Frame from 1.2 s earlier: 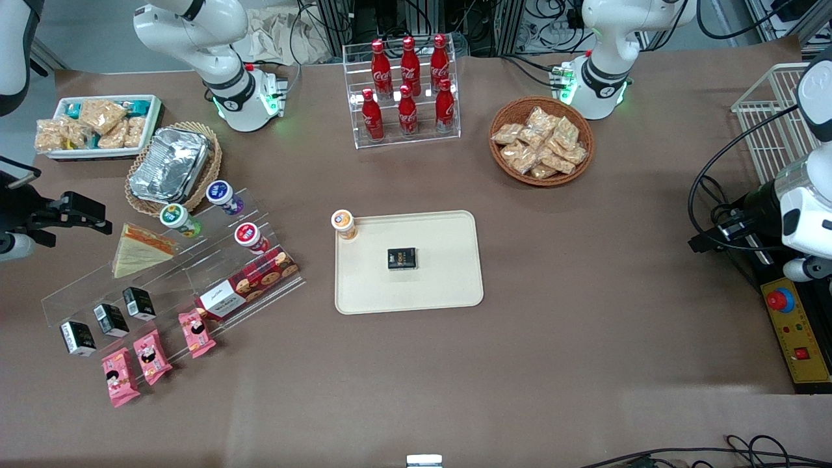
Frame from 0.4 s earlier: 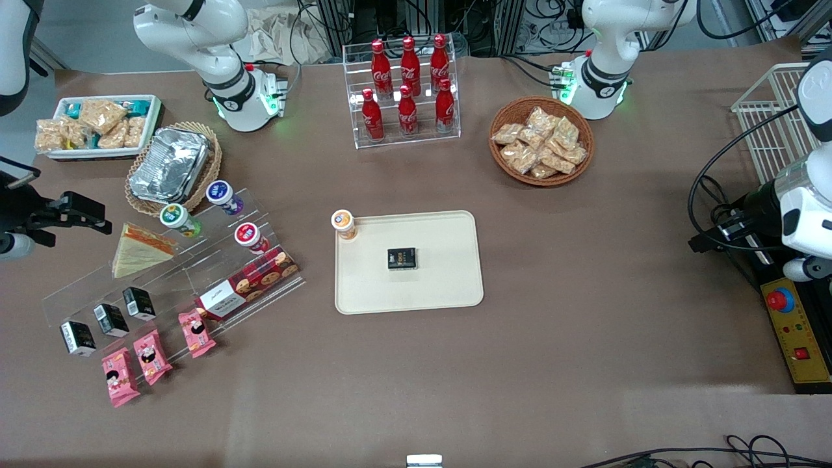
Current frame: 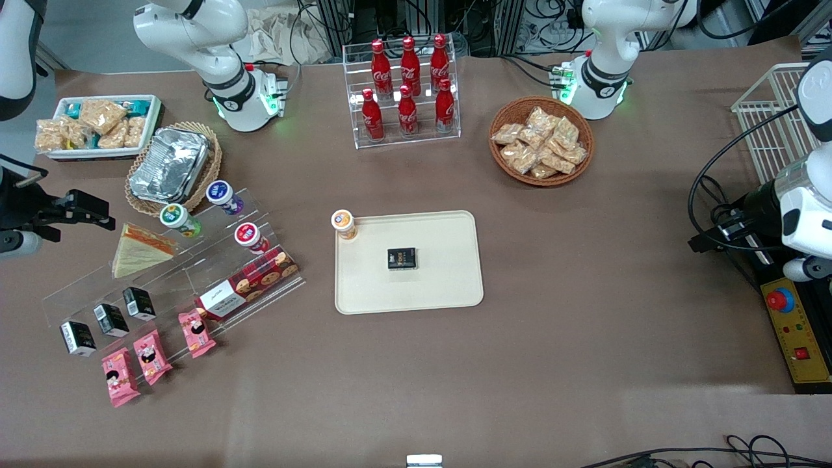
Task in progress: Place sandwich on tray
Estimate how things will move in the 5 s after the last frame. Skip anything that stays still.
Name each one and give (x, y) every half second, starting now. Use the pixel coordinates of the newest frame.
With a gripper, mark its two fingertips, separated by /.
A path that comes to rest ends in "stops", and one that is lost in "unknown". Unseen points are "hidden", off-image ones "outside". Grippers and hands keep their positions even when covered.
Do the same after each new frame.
wrapped triangular sandwich: (140, 250) (140, 250) (140, 250) (140, 250) (140, 250) (140, 250) (140, 250) (140, 250) (134, 254) (113, 262) (110, 266)
gripper: (63, 235)/(113, 225) (59, 221)/(107, 215) (66, 217)/(111, 213) (60, 207)/(95, 220) (78, 210)/(90, 243) (105, 219)/(111, 253) (119, 222)/(125, 255) (131, 226)/(135, 258) (134, 238)/(136, 251) (104, 248)/(107, 255) (86, 250)/(92, 255)

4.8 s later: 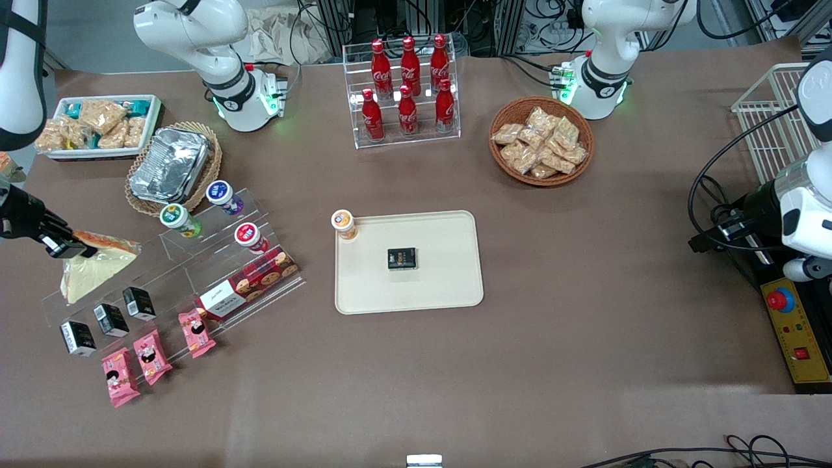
wrapped triangular sandwich: (96, 264) (132, 270) (234, 280) (338, 290) (375, 291) (396, 289) stops
gripper: (89, 247)/(93, 253) (122, 250)/(131, 251) (217, 254)/(226, 249) (320, 278)/(326, 271) (360, 284)/(364, 276) (383, 288)/(387, 279) (388, 291)/(397, 266) (352, 291)/(373, 261) (268, 293)/(302, 263) (168, 280)/(210, 256) (98, 260)/(140, 246)

